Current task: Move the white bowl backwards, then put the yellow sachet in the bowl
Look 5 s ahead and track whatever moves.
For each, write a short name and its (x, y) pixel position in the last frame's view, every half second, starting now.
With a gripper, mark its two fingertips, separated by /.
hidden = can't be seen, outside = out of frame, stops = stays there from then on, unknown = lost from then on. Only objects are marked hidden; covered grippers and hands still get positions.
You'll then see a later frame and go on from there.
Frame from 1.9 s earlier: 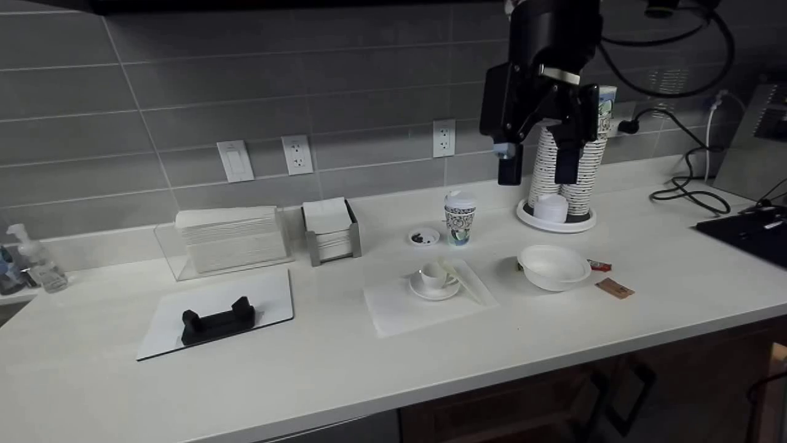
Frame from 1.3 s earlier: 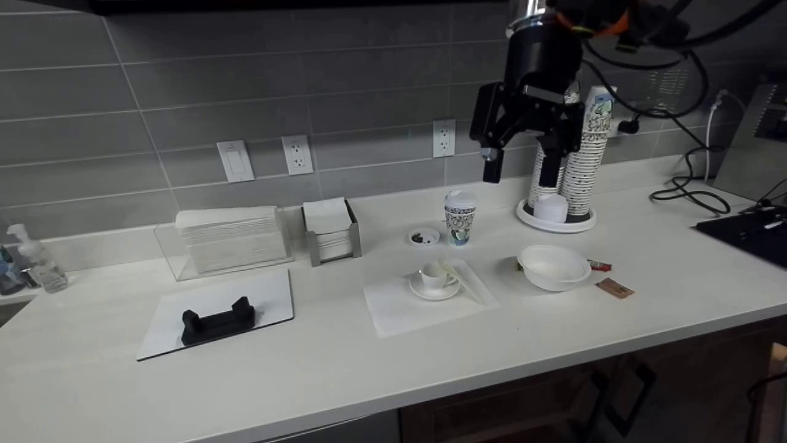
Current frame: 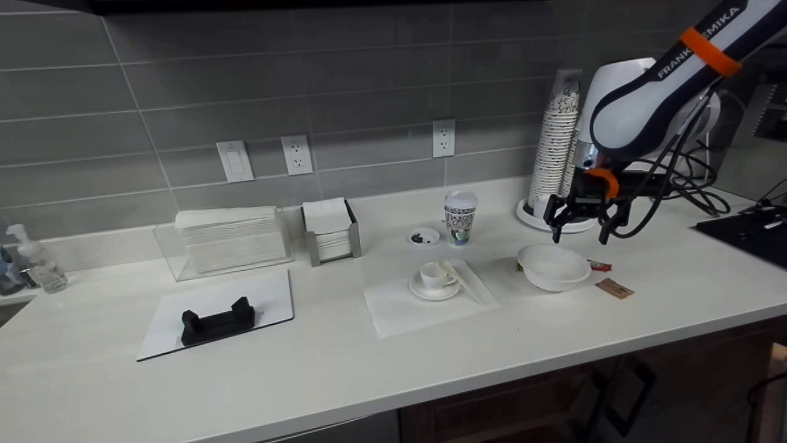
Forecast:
white bowl: (555, 267) (555, 267) (555, 267) (555, 267) (552, 267) (546, 262) (538, 246) (529, 226) (525, 220) (524, 226) (524, 231)
gripper: (600, 242)/(557, 242) (601, 244)/(558, 243) (607, 254)/(565, 253) (598, 262)/(559, 258) (582, 270)/(559, 268) (570, 269)/(567, 269) (566, 253)/(563, 252) (550, 234)/(548, 233) (547, 236)/(545, 235) (545, 247)/(543, 246) (543, 248)/(539, 246)

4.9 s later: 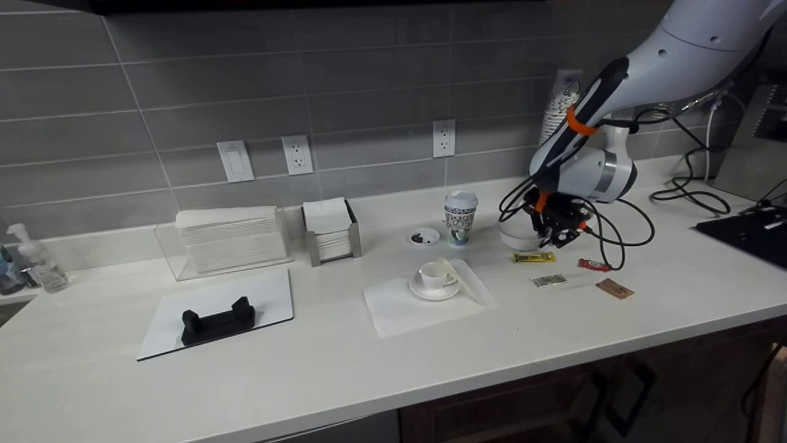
gripper: (542, 248)/(540, 246) (553, 254)/(536, 243) (567, 245)/(536, 229) (579, 249)/(546, 232) (593, 254)/(558, 238) (596, 259)/(561, 243) (585, 265)/(555, 247) (575, 273)/(549, 256) (563, 268)/(549, 258) (555, 263)/(554, 262) (554, 262)/(554, 262)

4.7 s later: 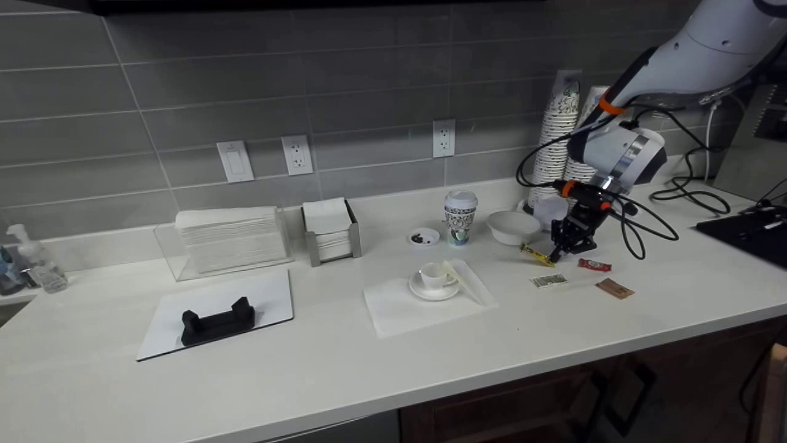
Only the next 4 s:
yellow sachet: (537, 255) (537, 252) (536, 238) (535, 223) (531, 211) (515, 228) (510, 231) stops
gripper: (554, 262)/(554, 262) (554, 259)/(554, 259) (560, 246)/(560, 246) (559, 226)/(559, 225) (552, 216)/(552, 216) (542, 215)/(541, 213) (544, 220)/(540, 208) (584, 232)/(562, 214) (641, 241)/(600, 224)

